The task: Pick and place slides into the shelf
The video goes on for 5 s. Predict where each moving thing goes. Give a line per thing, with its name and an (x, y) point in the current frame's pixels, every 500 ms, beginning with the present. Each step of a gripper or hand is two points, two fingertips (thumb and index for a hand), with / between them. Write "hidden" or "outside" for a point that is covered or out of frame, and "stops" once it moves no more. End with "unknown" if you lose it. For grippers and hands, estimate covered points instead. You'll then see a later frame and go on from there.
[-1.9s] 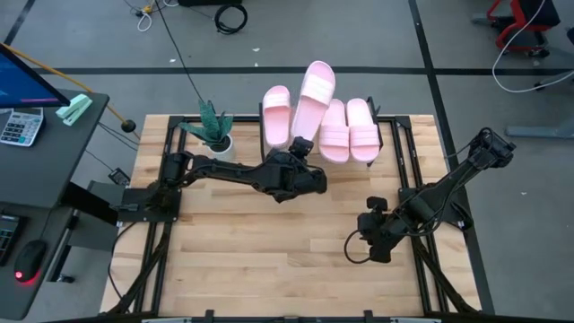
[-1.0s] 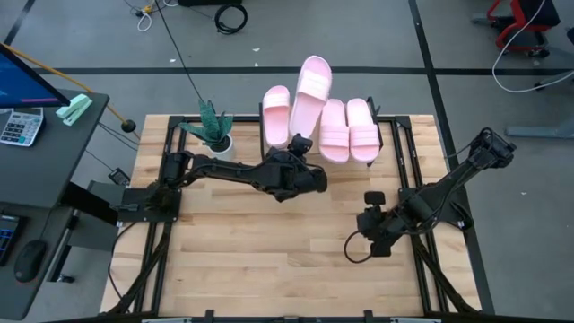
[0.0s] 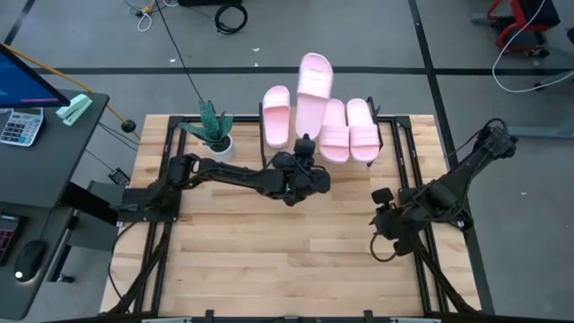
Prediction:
pink slide sandal: (313, 96) (316, 107) (314, 107) (313, 107) (313, 107) (312, 108) (311, 109) (309, 113) stops
robot's left gripper: (306, 134)/(306, 133) (309, 143)/(309, 142) (306, 142)/(306, 141) (304, 141)/(304, 140) (303, 141)/(304, 139) (302, 141)/(303, 138) (300, 141)/(302, 138) (300, 142)/(302, 137) (301, 143)/(304, 138) (309, 155)/(310, 149) (333, 120)/(343, 119)

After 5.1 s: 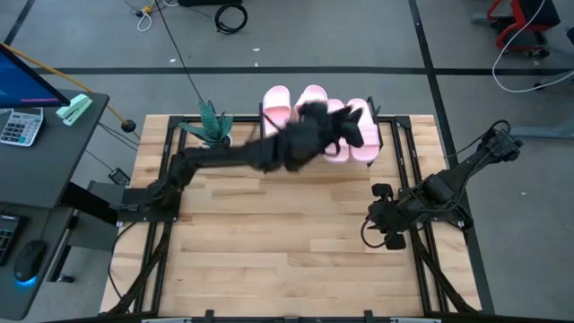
robot's left gripper: (350, 108)/(360, 110) (334, 109)/(340, 116) (308, 106)/(310, 117) (311, 104)/(312, 115) (309, 95)/(311, 105) (310, 100)/(310, 101) (306, 103)/(306, 103) (305, 103)/(305, 104) (306, 101)/(308, 107) (299, 93)/(302, 101) (303, 97)/(306, 106)
robot's right gripper: (369, 228)/(367, 220) (364, 223)/(363, 215) (358, 219)/(358, 211) (356, 218)/(356, 210) stops

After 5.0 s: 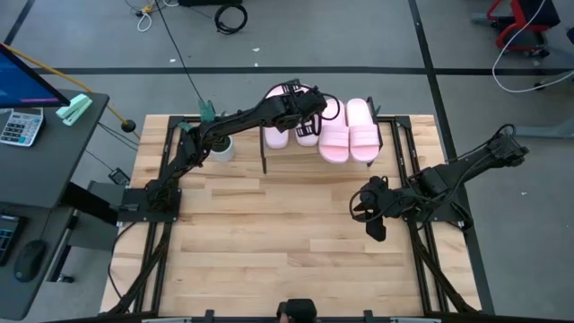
robot's left gripper: (303, 97)/(306, 106) (317, 102)/(322, 109) (322, 136)/(327, 141) (328, 174)/(330, 175) (298, 199)/(298, 200) (347, 206)/(348, 206) (321, 174)/(321, 174) (281, 166)/(281, 166) (241, 154)/(241, 154) (235, 161)/(235, 161) (223, 159)/(223, 159)
robot's right gripper: (353, 218)/(354, 211) (353, 219)/(354, 211) (366, 213)/(366, 206) (380, 198)/(380, 190) (381, 193)/(381, 185) (378, 193)/(380, 186) (374, 195)/(376, 188) (371, 196)/(374, 190) stops

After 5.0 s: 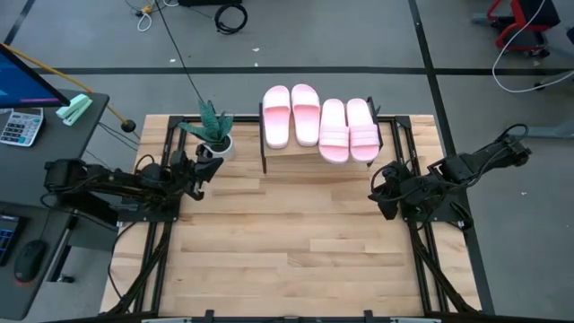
robot's left gripper: (223, 159)/(223, 159) (219, 159)/(219, 159) (217, 157)/(217, 157) (213, 159)/(213, 159) (200, 155)/(200, 155) (199, 152)/(199, 152) (198, 156)/(198, 156) (220, 173)/(220, 173) (226, 182)/(226, 182) stops
robot's right gripper: (368, 197)/(372, 192) (367, 197)/(370, 192) (366, 196)/(370, 191) (365, 196)/(369, 191) (365, 196)/(369, 191) (365, 196)/(369, 191) (365, 196)/(369, 191) (365, 196)/(369, 191) (365, 197)/(369, 191) (358, 201)/(358, 201) (337, 184)/(337, 184)

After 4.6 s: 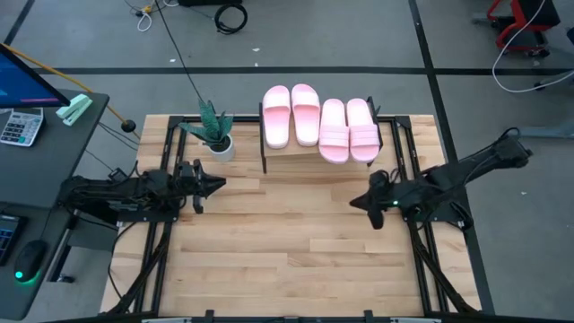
robot's right gripper: (351, 203)/(351, 203) (339, 179)/(339, 179) (369, 176)/(369, 176) (380, 171)/(380, 171) (381, 166)/(381, 166) (374, 167)/(374, 167) (371, 172)/(371, 172) (372, 171)/(372, 171) (373, 172)/(373, 172) (362, 180)/(362, 180) (356, 187)/(356, 187)

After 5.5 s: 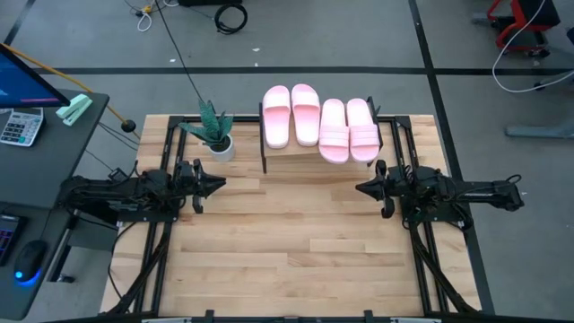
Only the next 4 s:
human hand: outside outside outside outside outside outside (2, 275)/(16, 262) (4, 268)/(22, 252) (5, 267)/(23, 251)

